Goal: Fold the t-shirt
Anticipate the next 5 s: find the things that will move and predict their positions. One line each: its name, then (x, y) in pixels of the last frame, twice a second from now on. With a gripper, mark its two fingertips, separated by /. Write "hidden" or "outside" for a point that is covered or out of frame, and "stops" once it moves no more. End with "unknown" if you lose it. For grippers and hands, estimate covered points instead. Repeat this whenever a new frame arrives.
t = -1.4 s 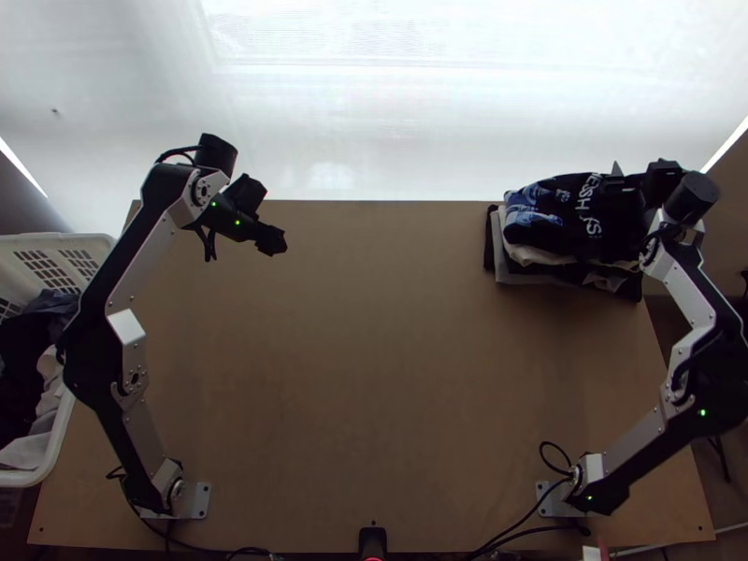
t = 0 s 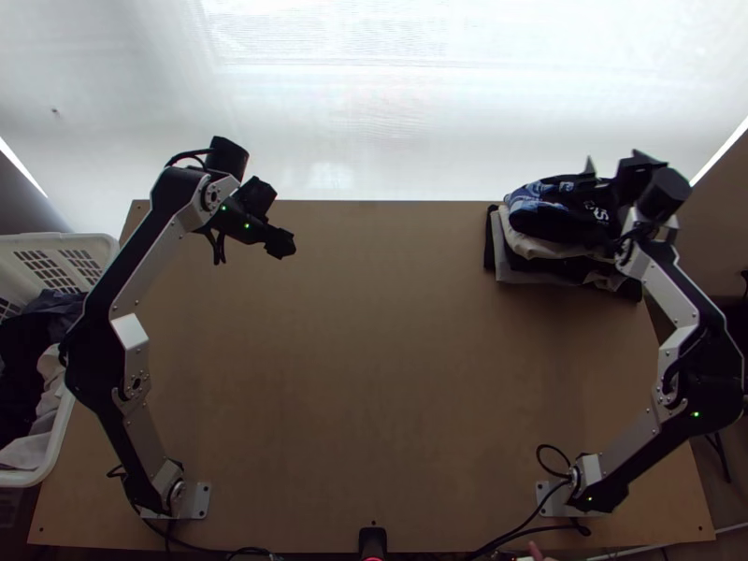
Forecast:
robot's left gripper: (271, 243)/(295, 255) (270, 245)/(294, 256) (268, 241)/(292, 253) (236, 199)/(265, 212) (132, 218)/(181, 231) (79, 301)/(140, 305) (114, 327)/(166, 329) (160, 337)/(205, 350) (189, 347)/(227, 371) stops
robot's right gripper: (584, 154)/(632, 147) (528, 205)/(568, 192) (538, 236)/(578, 224) (568, 168)/(627, 154) (569, 206)/(639, 189) (542, 303)/(602, 286) (502, 339)/(551, 313) (474, 363)/(510, 328) (469, 397)/(500, 356) (483, 383)/(519, 348) (478, 393)/(511, 356)

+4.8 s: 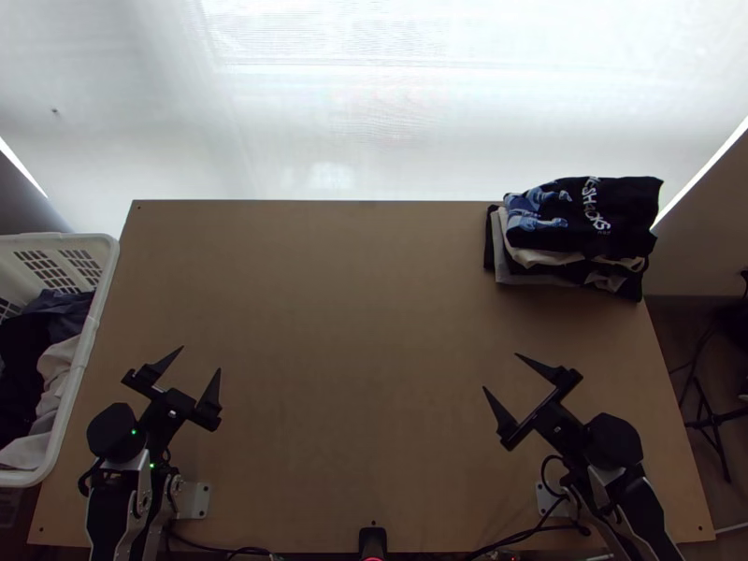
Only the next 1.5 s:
robot's left gripper: (192, 352)/(227, 377) (164, 348)/(208, 357) (150, 350)/(193, 349) unknown
robot's right gripper: (480, 389)/(514, 353) (500, 368)/(542, 344) (516, 356)/(559, 343) unknown

